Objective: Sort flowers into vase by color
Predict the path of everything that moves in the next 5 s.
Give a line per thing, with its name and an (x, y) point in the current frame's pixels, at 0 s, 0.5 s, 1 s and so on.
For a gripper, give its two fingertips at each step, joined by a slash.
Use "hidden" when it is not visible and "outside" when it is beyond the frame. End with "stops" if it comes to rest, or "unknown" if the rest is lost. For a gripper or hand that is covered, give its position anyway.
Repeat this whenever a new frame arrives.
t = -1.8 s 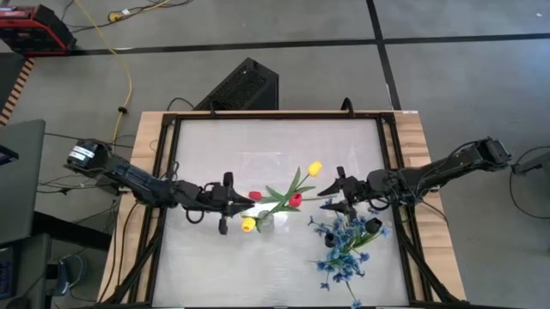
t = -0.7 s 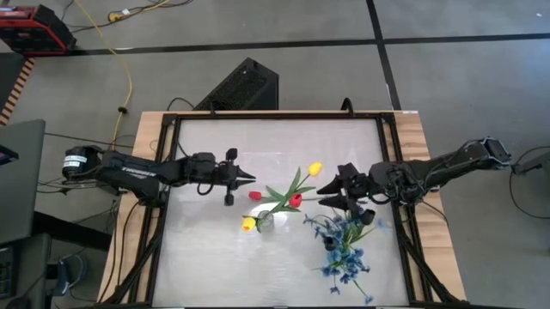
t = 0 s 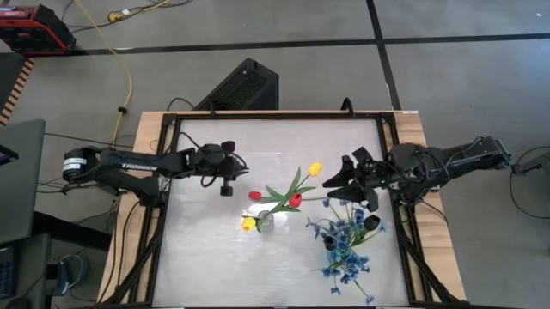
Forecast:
long-stemmed yellow tulip: (295, 189) (295, 189) (295, 189) (295, 189) (295, 189) (295, 192) (295, 195) (296, 201) stops
robot's left gripper: (249, 170)/(249, 171) (249, 161)/(249, 164) (258, 160)/(258, 168) (257, 161)/(258, 170) (256, 164)/(256, 172) stops
robot's right gripper: (328, 195)/(323, 186) (326, 191)/(323, 182) (322, 166)/(323, 158) (331, 149)/(337, 142) (315, 181)/(317, 172) (303, 201)/(304, 194) (304, 203)/(304, 197) (305, 208)/(305, 201) (306, 204)/(307, 200) (303, 201)/(304, 193) (308, 203)/(309, 198)

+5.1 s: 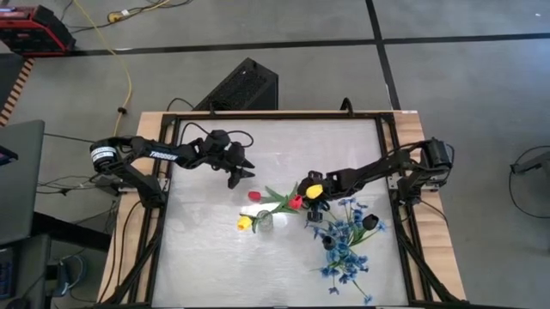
red tulip: (284, 197) (278, 170) (273, 142) (271, 142) (269, 142) (266, 140) (266, 139) (266, 138) (253, 150) (235, 164) (218, 178)
long-stemmed yellow tulip: (294, 201) (297, 195) (300, 190) (300, 198) (301, 205) stops
robot's left gripper: (255, 168)/(255, 174) (248, 152)/(250, 159) (242, 155)/(243, 162) (263, 150)/(263, 157) (272, 148)/(271, 155) (272, 150)/(271, 158) (271, 148)/(270, 156) (274, 147)/(273, 154) (274, 152)/(274, 152) (256, 151)/(256, 151) (227, 183)/(227, 183)
robot's right gripper: (309, 202)/(309, 201) (308, 194)/(308, 194) (291, 165)/(291, 165) (275, 159)/(275, 159) (275, 161)/(275, 161) (275, 161)/(275, 160) (275, 159)/(275, 159) (275, 159)/(275, 158) (274, 159)/(275, 157) (277, 167)/(280, 155) (283, 171)/(285, 158)

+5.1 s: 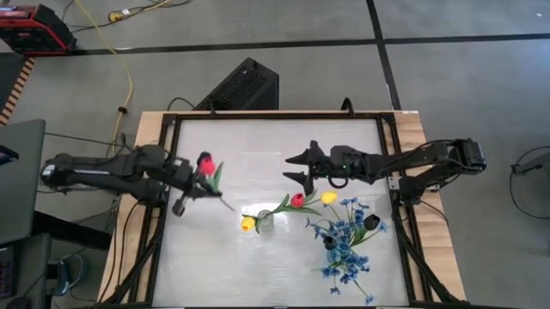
red tulip: (215, 181) (211, 231) (213, 235) (224, 222) (238, 206) (242, 202) (246, 198) (252, 197) (260, 197) (268, 198) (271, 198)
clear glass vase: (266, 221) (266, 221) (266, 221) (266, 221) (266, 221) (266, 221) (266, 221) (264, 219) (262, 216) (260, 213) (259, 211)
short yellow tulip: (252, 222) (252, 222) (252, 222) (252, 222) (252, 222) (251, 222) (251, 222) (249, 219) (246, 214) (243, 210) (242, 208)
robot's left gripper: (222, 192)/(222, 192) (215, 248)/(215, 248) (227, 241)/(227, 241) (239, 228)/(239, 228) (249, 212)/(249, 212) (244, 207)/(244, 207) (252, 207)/(252, 207) (262, 203)/(262, 203) (265, 204)/(265, 204) (258, 196)/(258, 200) (225, 170)/(226, 176)
robot's right gripper: (283, 173)/(285, 160) (283, 176)/(285, 163) (283, 176)/(286, 163) (283, 176)/(286, 163) (284, 176)/(286, 164) (284, 176)/(286, 164) (284, 176)/(286, 164) (284, 176)/(286, 164) (291, 172)/(293, 159) (303, 166)/(305, 153) (310, 170)/(312, 158)

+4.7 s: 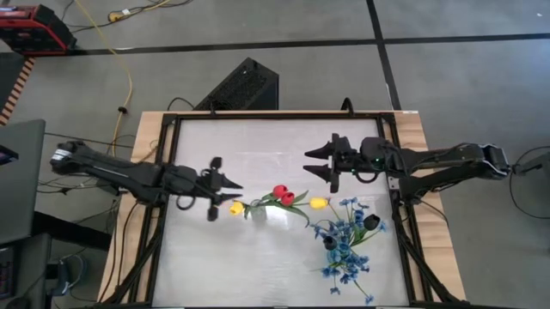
robot's left gripper: (245, 189)/(245, 195) (221, 170)/(222, 176) (214, 171)/(215, 177) (208, 167)/(208, 173) (211, 172)/(211, 178) (215, 174)/(215, 179) stops
robot's right gripper: (303, 166)/(305, 153) (314, 173)/(316, 161) (318, 178)/(319, 170) (328, 171)/(328, 170) (334, 162)/(334, 162) stops

